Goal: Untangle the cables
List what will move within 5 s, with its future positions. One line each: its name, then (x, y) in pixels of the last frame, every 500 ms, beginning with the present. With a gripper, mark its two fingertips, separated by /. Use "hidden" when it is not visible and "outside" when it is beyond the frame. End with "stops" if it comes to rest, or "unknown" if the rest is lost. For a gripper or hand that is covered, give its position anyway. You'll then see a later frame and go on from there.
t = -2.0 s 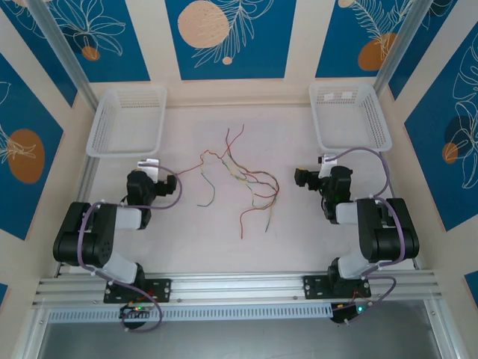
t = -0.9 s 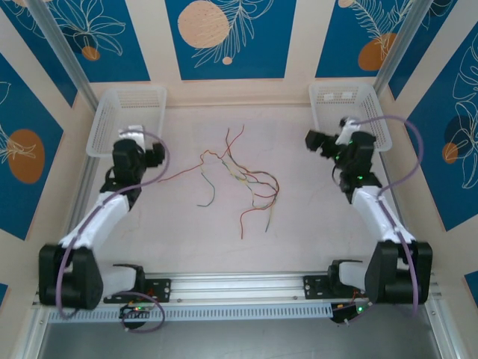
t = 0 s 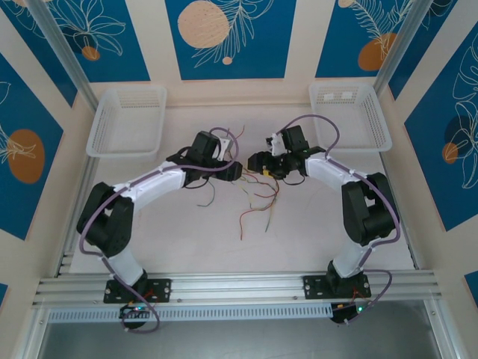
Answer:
smooth red cable: (249, 169) (252, 169) (252, 170) (250, 168) (247, 166) (246, 165) (253, 166) (259, 163) (267, 162) (275, 160) (277, 159)
short yellow-green cable: (258, 179) (261, 179) (261, 179) (255, 177) (250, 175) (246, 174) (249, 179) (255, 172) (263, 165) (270, 158) (272, 156)
long yellow-green cable: (237, 182) (228, 183) (223, 179) (220, 179) (218, 180) (217, 180) (218, 181) (226, 183) stops
wavy red cable: (259, 198) (247, 203) (236, 201) (234, 201) (231, 201) (229, 201) (231, 202) (241, 206) (241, 208) stops
kinked red cable: (205, 156) (205, 156) (211, 149) (205, 148) (200, 147) (196, 147) (198, 147) (211, 148) (214, 148) (218, 149) (219, 149)
robot's left gripper: (224, 167)/(240, 171) (227, 165)/(228, 165) (222, 157)/(223, 158) (211, 159)/(212, 159) (209, 163)/(210, 163) (209, 162)/(210, 162) (209, 163)/(209, 163) (224, 165)/(228, 165) (217, 157)/(230, 159) (216, 145)/(231, 150) (243, 155)/(254, 173)
robot's right gripper: (248, 167)/(261, 172) (263, 166)/(279, 170) (273, 185)/(290, 189) (263, 169)/(279, 172) (245, 175)/(257, 171) (254, 173)/(254, 173) (256, 164)/(257, 164) (257, 164)/(258, 164) (278, 148)/(279, 148) (290, 145)/(290, 145) (280, 142)/(281, 142)

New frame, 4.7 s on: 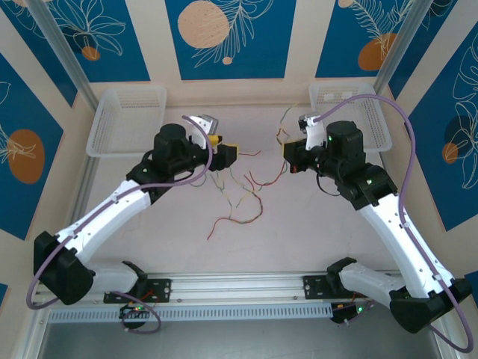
smooth red cable: (279, 159) (277, 158) (275, 158) (274, 159) (274, 159) (275, 159) (281, 162) (282, 163) (280, 161) (278, 164) (276, 169)
short yellow-green cable: (273, 156) (271, 157) (269, 158) (269, 159) (269, 159) (270, 158) (277, 157) (284, 155) (285, 153) (286, 156) (285, 162)
robot's left gripper: (223, 139)/(238, 148) (255, 166)/(263, 187) (267, 175)/(269, 183) (268, 177)/(268, 177) (265, 170)/(270, 185) (270, 176)/(271, 177) (268, 176)/(268, 176) (266, 174)/(266, 174) (261, 173)/(261, 173) (260, 183)/(260, 183) (257, 184)/(257, 184)
robot's right gripper: (284, 145)/(285, 145) (278, 142)/(279, 142) (276, 145)/(276, 145) (276, 147)/(276, 147) (276, 147)/(277, 147) (274, 149)/(275, 149) (272, 150)/(286, 146) (293, 153)/(304, 154) (298, 171)/(313, 168) (290, 167)/(305, 159) (297, 162)/(313, 154)

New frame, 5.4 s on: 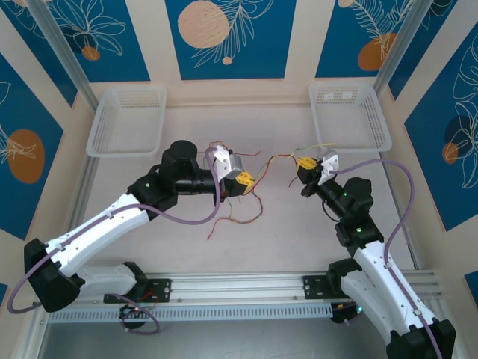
smooth red cable: (275, 168) (275, 169) (281, 151) (292, 130) (307, 127) (327, 131) (349, 120) (353, 113) (359, 120) (358, 121) (346, 123)
short yellow-green cable: (280, 161) (282, 161) (264, 143) (230, 121) (208, 115) (184, 110) (192, 120) (193, 121) (191, 120) (184, 123) (153, 120)
robot's left gripper: (254, 183)/(254, 183) (253, 183)/(253, 183) (235, 162)/(235, 162) (209, 145)/(209, 145) (182, 138)/(182, 138) (173, 141)/(173, 141) (185, 147)/(185, 147) (187, 150)/(187, 150) (186, 151)/(186, 151) (182, 149)/(182, 149) (157, 130)/(157, 130)
robot's right gripper: (299, 159)/(299, 159) (286, 164)/(301, 154) (303, 150)/(305, 150) (321, 148)/(322, 148) (338, 146)/(339, 146) (348, 139)/(348, 140) (366, 121)/(367, 122) (368, 111)/(369, 111) (363, 112)/(367, 115) (354, 105)/(376, 120) (317, 111)/(345, 120)

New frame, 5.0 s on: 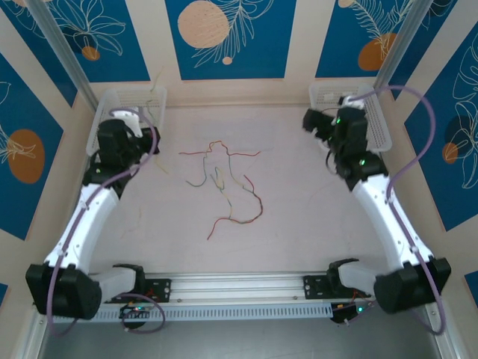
short yellow-green cable: (153, 120) (127, 108) (123, 112) (124, 114) (123, 115) (123, 120) (128, 126) (132, 128) stops
robot's left gripper: (156, 130)/(156, 130) (127, 99)/(127, 99) (124, 111)/(124, 111) (118, 119)/(132, 112) (110, 102)/(110, 102) (108, 109)/(108, 109) (117, 114)/(117, 114) (123, 116)/(123, 116) (121, 120)/(122, 120) (109, 123)/(124, 120) (141, 113)/(165, 112)
robot's right gripper: (315, 112)/(343, 121) (295, 153)/(323, 157) (295, 162)/(324, 164) (301, 161)/(331, 164) (303, 160)/(333, 164) (305, 159)/(334, 164) (304, 160)/(334, 164) (305, 160)/(335, 164) (305, 161)/(335, 165) (307, 159)/(337, 164) (270, 166)/(297, 160)

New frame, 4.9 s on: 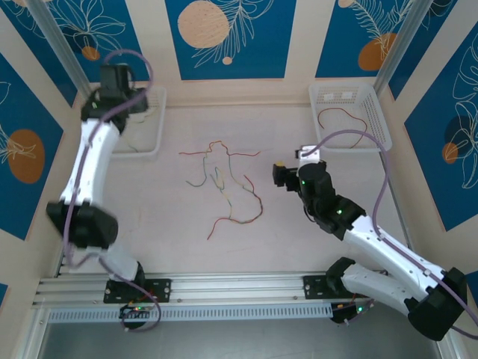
long yellow-green cable: (226, 185) (227, 185) (233, 187) (240, 188) (240, 188) (240, 188) (240, 188) (240, 188) (239, 185) (251, 179) (267, 174)
wavy red cable: (241, 210) (242, 211) (247, 213) (253, 214) (253, 215) (253, 215) (253, 215) (253, 215) (254, 210) (245, 201) (233, 190)
kinked red cable: (219, 149) (220, 149) (225, 152) (234, 152) (234, 153) (234, 153) (234, 153) (234, 153) (230, 149) (250, 153) (275, 158)
robot's left gripper: (115, 101)/(138, 98) (190, 176)/(209, 178) (217, 180)/(228, 182) (216, 174)/(218, 174) (222, 175)/(234, 183) (225, 203)/(239, 216) (209, 212)/(226, 225) (214, 222)/(228, 237) (224, 222)/(235, 235) (229, 220)/(229, 220) (204, 196)/(204, 196)
robot's right gripper: (281, 163)/(309, 161) (255, 162)/(276, 158) (241, 175)/(262, 168) (266, 170)/(290, 169) (284, 174)/(306, 180) (266, 186)/(288, 185) (255, 212)/(269, 198) (239, 220)/(254, 207) (241, 205)/(241, 204) (245, 197)/(245, 197) (277, 183)/(278, 183)

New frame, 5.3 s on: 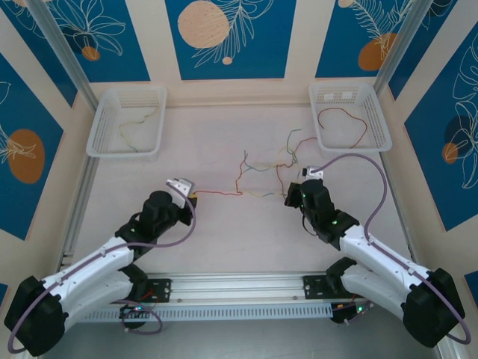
long yellow-green cable: (276, 171) (270, 174) (263, 178) (263, 181) (265, 182) (264, 182) (264, 178) (267, 180) (269, 182) (266, 183) (263, 184)
wavy red cable: (226, 184) (219, 187) (212, 189) (210, 189) (226, 187) (252, 191) (247, 182) (238, 182) (229, 182) (219, 182) (214, 183)
kinked red cable: (291, 162) (255, 175) (220, 189) (204, 196) (197, 192) (188, 183) (190, 182) (196, 189) (201, 195) (205, 199) (207, 202)
robot's left gripper: (194, 195)/(194, 195) (184, 191)/(184, 191) (175, 190)/(175, 190) (178, 190)/(178, 190) (208, 165)/(208, 165) (241, 177)/(241, 177) (240, 170)/(240, 170) (231, 174)/(231, 174) (218, 173)/(218, 173) (184, 174)/(184, 174) (227, 172)/(227, 172)
robot's right gripper: (295, 184)/(295, 184) (308, 181)/(309, 182) (329, 185)/(330, 186) (336, 189)/(337, 189) (320, 185)/(321, 185) (322, 184)/(322, 184) (320, 183)/(321, 184) (330, 190)/(331, 191) (333, 192)/(334, 192) (338, 194)/(338, 194) (318, 184)/(319, 184)

